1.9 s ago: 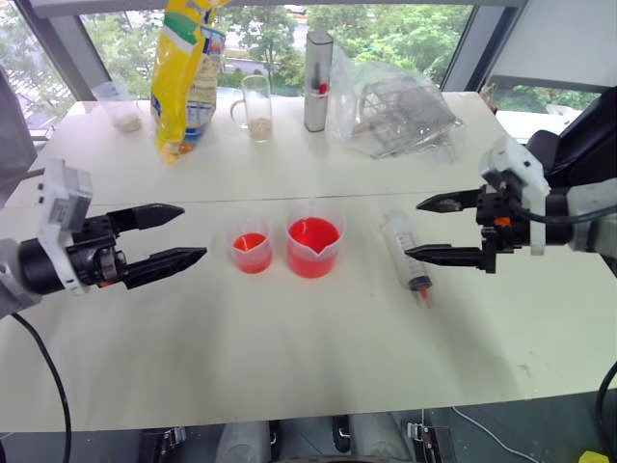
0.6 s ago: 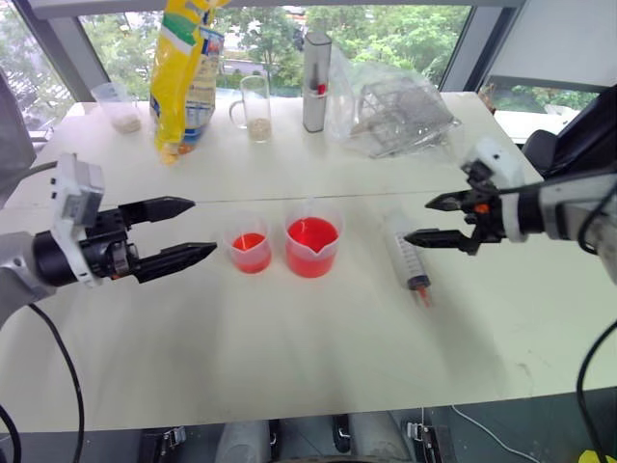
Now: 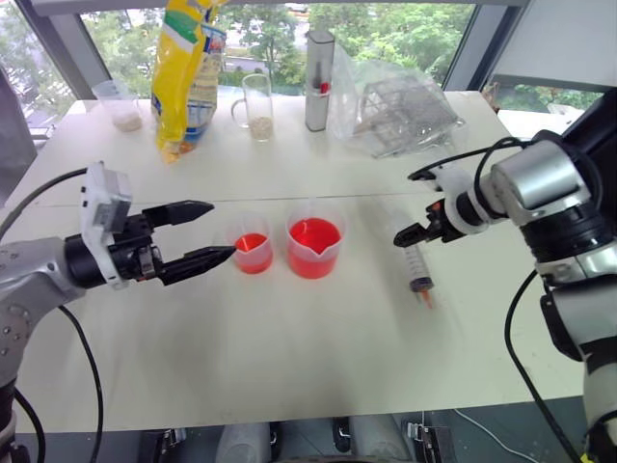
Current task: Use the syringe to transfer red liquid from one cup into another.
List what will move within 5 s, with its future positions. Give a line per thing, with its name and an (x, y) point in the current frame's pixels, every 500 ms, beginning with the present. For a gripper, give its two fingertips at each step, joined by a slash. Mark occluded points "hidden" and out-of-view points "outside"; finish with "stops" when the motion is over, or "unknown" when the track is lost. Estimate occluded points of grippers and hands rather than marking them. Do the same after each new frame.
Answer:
clear plastic syringe: (407, 255) (406, 254) (380, 210) (354, 165) (328, 147) (315, 186) (310, 197) (310, 199) (311, 195) stops
left gripper: (215, 206)/(236, 249) (217, 205)/(240, 248) (225, 174)/(245, 218) (233, 143)/(250, 187) (250, 116)/(263, 161) (286, 118)/(297, 165) (301, 127)/(311, 171) (308, 139)/(313, 163) (314, 147)/(315, 150) (315, 142)/(316, 146) (315, 138)/(316, 142)
right gripper: (393, 243)/(416, 227) (384, 260)/(409, 243) (358, 223)/(383, 205) (331, 186)/(358, 167) (306, 170)/(333, 152) (297, 204)/(321, 187) (294, 213)/(317, 197) stops

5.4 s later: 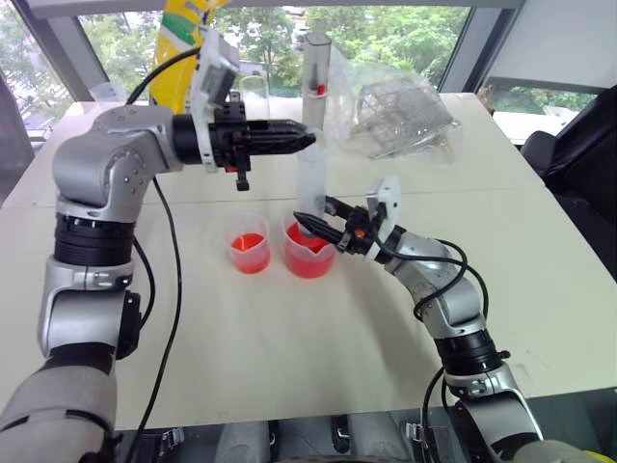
clear plastic syringe: (311, 189) (312, 185) (312, 180) (281, 128) (244, 146) (232, 180) (230, 179) (228, 183) (224, 180) (226, 183) (225, 175)
left gripper: (315, 135)/(316, 139) (288, 128)/(295, 146) (254, 119)/(269, 154) (210, 101)/(231, 141) (190, 96)/(214, 137) (200, 99)/(225, 138) (216, 106)/(228, 123) (221, 117)/(223, 122) (216, 123)/(219, 128) (220, 129)/(223, 135) (217, 108)/(237, 130)
right gripper: (293, 213)/(316, 198) (294, 209)/(317, 193) (295, 204)/(319, 187) (259, 165)/(288, 145) (227, 180)/(253, 158) (219, 207)/(241, 185) (218, 207)/(240, 184) (217, 210)/(238, 187) (212, 206)/(233, 182) (214, 205)/(234, 182) (209, 196)/(232, 174)

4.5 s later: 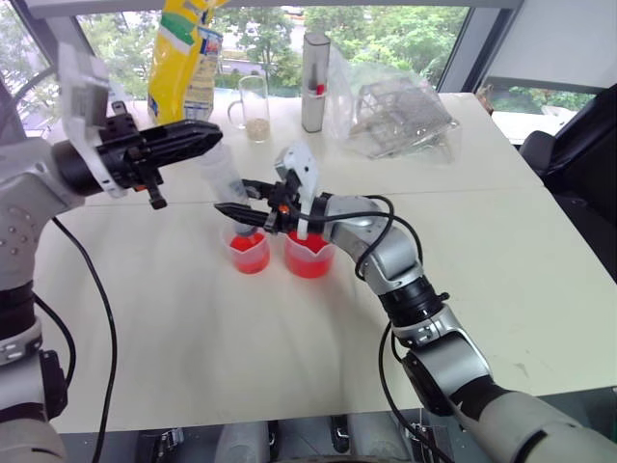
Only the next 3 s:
clear plastic syringe: (226, 183) (225, 175) (229, 157) (295, 126) (394, 174) (406, 233) (407, 245)
left gripper: (220, 129)/(223, 135) (217, 108)/(237, 130) (200, 95)/(227, 125) (188, 125)/(212, 157) (211, 174)/(233, 209) (213, 181)/(240, 217) (212, 186)/(238, 224)
right gripper: (214, 205)/(234, 182) (209, 196)/(232, 174) (211, 178)/(236, 159) (276, 142)/(303, 128) (378, 179)/(402, 165) (390, 235)/(412, 220) (398, 230)/(425, 208)

